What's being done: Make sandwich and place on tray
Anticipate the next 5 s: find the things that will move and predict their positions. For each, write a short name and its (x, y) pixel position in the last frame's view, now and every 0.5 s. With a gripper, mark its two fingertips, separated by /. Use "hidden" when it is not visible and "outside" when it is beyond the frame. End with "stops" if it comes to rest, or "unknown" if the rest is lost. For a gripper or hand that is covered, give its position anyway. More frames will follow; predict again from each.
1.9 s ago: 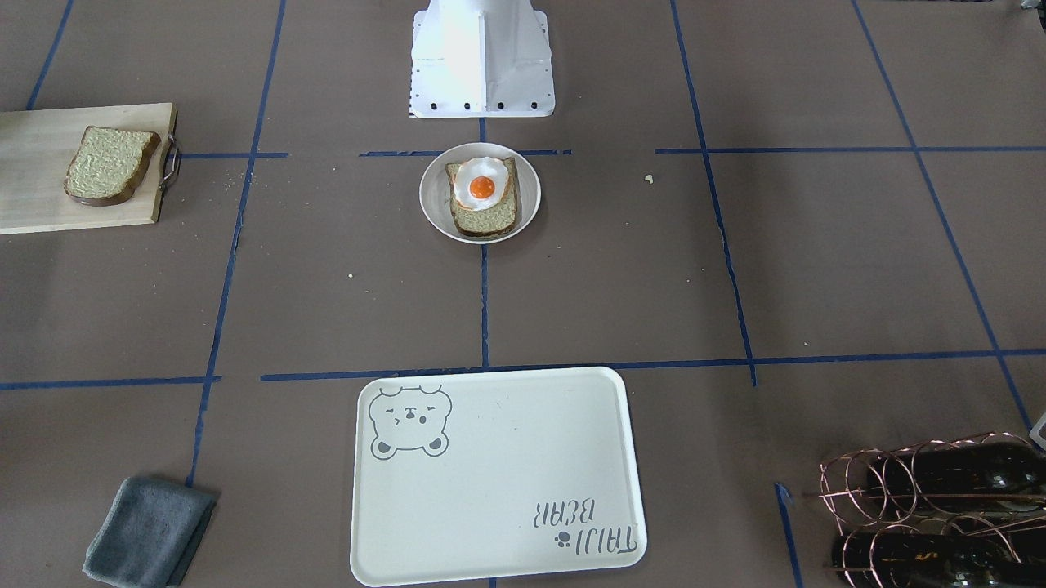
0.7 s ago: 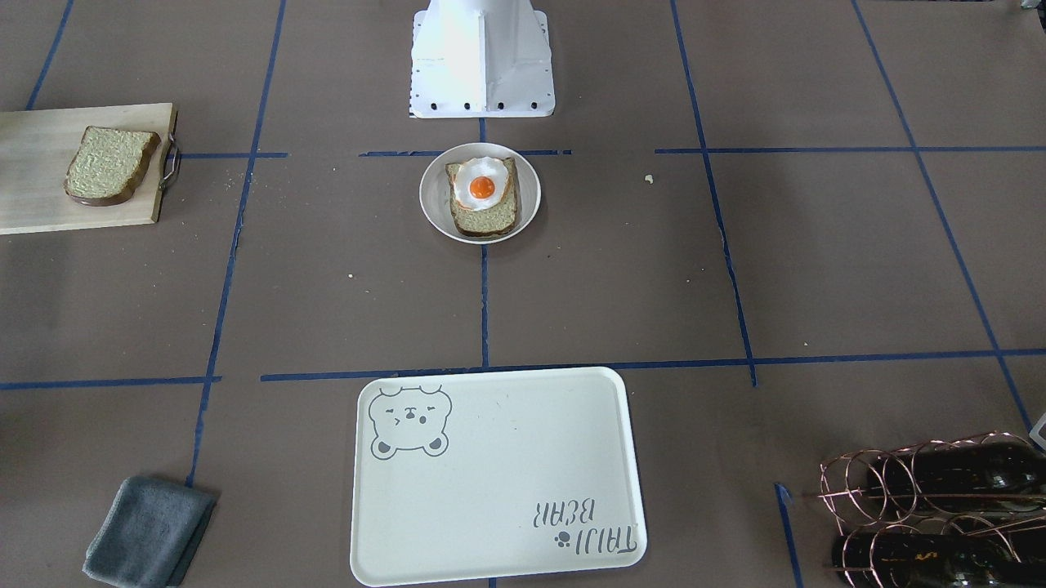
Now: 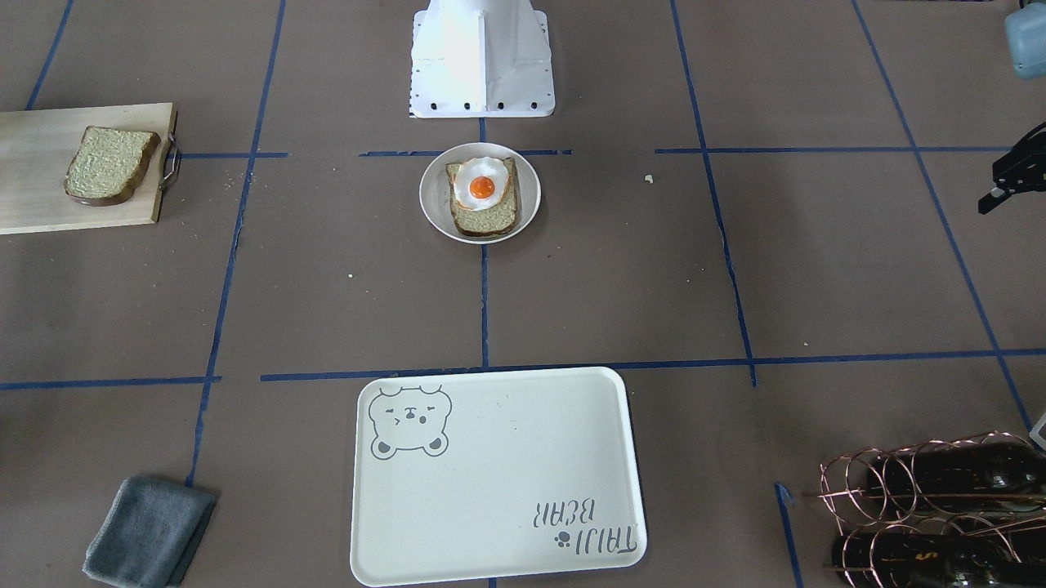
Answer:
plain bread slice: (111, 165) (111, 165) (111, 165) (111, 165) (111, 165) (110, 165) (108, 166) (107, 166) (124, 164) (141, 161) (158, 158)
robot's left gripper: outside/(984, 209) (1004, 235)/(938, 207) (929, 230)/(866, 208) (881, 225)/(822, 204) stops
robot's right gripper: outside (16, 206)/outside (57, 180)/(6, 181) (78, 165)/(27, 165) (102, 161)/(52, 162) (99, 162)/(65, 162) (91, 163)/(76, 163) (98, 167)/(84, 168) (109, 168)/(101, 169) (108, 168)/(106, 168) (126, 155)/(124, 156)

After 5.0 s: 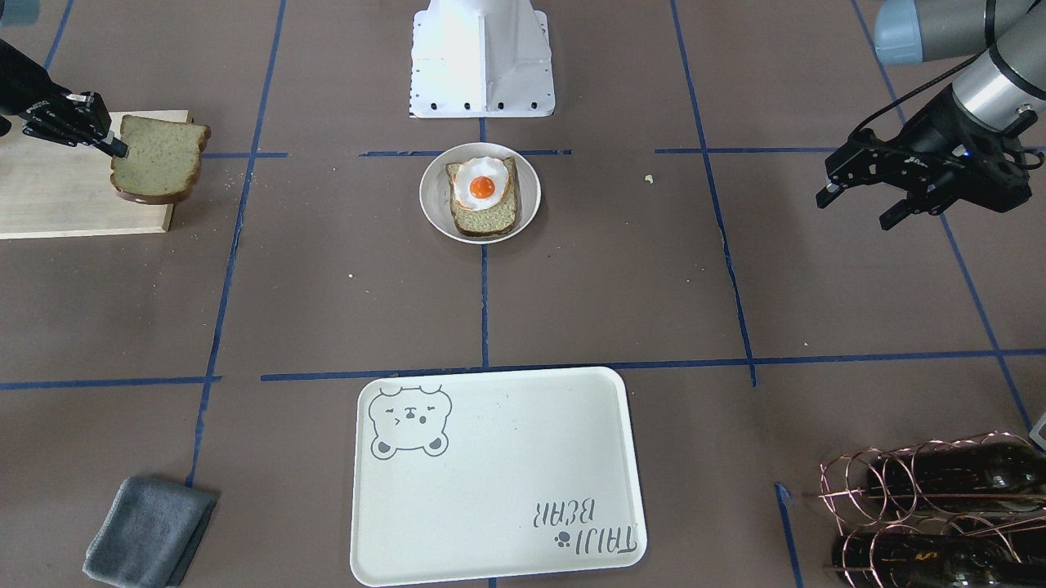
plain bread slice: (159, 158) (280, 168) (402, 177) (467, 182) (475, 183) stops
robot's left gripper: (880, 225)/(821, 204) (879, 224)/(821, 204) (878, 225)/(820, 206) (879, 226)/(821, 207) (879, 226)/(821, 207) (876, 227)/(818, 208) (794, 229)/(737, 213) (667, 214)/(612, 206) (592, 199)/(546, 195) (561, 191)/(528, 190) (543, 184)/(520, 183)
robot's right gripper: (126, 155)/(124, 156) (192, 176)/(190, 178) (368, 189)/(365, 190) (460, 175)/(458, 176) (460, 176)/(458, 177) (457, 178)/(450, 182) (442, 191)/(396, 201) (362, 233)/(304, 239) (247, 263)/(181, 273) (158, 269)/(87, 281) (123, 268)/(52, 281)

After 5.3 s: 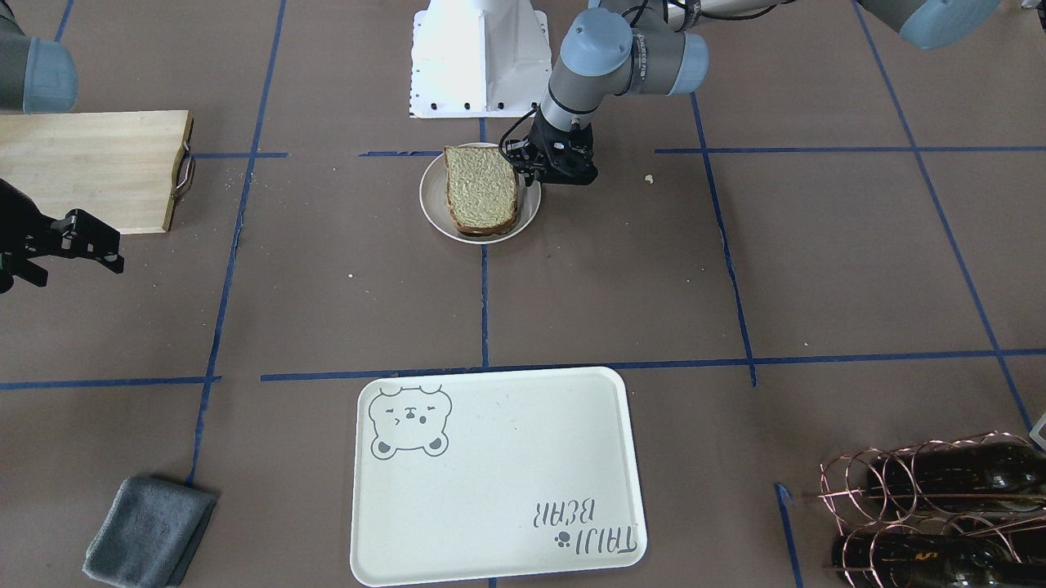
plain bread slice: (482, 186) (464, 181) (453, 188) (453, 217) (471, 312) (490, 411) (498, 451) (502, 468) (505, 482) stops
round white plate: (481, 193) (466, 187) (454, 192) (450, 219) (466, 308) (484, 401) (491, 440) (495, 456) (499, 469) stops
bread slice with fried egg: (482, 196) (467, 190) (456, 196) (453, 224) (468, 310) (484, 399) (491, 436) (494, 453) (497, 466) stops
robot's left gripper: (537, 183)/(525, 182) (523, 179)/(520, 179) (510, 173)/(507, 172) (508, 194)/(506, 195) (506, 273)/(504, 274) (519, 348)/(517, 350) (526, 395)/(525, 397) (527, 393)/(521, 402) (570, 328)/(538, 357) (642, 275)/(593, 286) (731, 260)/(668, 260)
robot's right gripper: (121, 268)/(50, 280) (110, 268)/(39, 279) (78, 265)/(7, 276) outside outside outside outside outside outside outside outside

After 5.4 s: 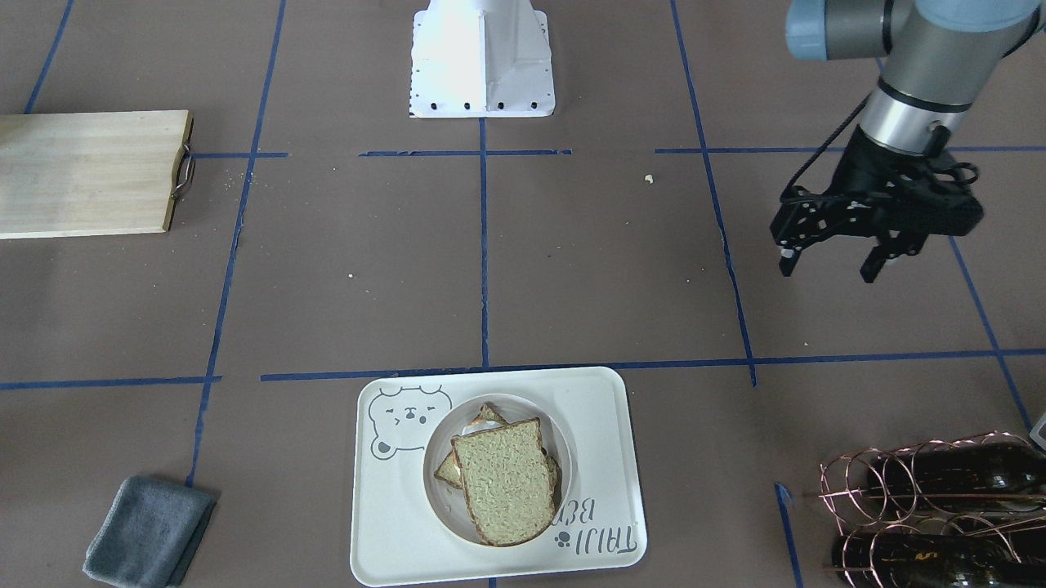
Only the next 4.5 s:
robot's left gripper: (859, 278)/(784, 271) outside/(967, 247) outside/(1024, 231) outside/(1027, 217) outside outside stops

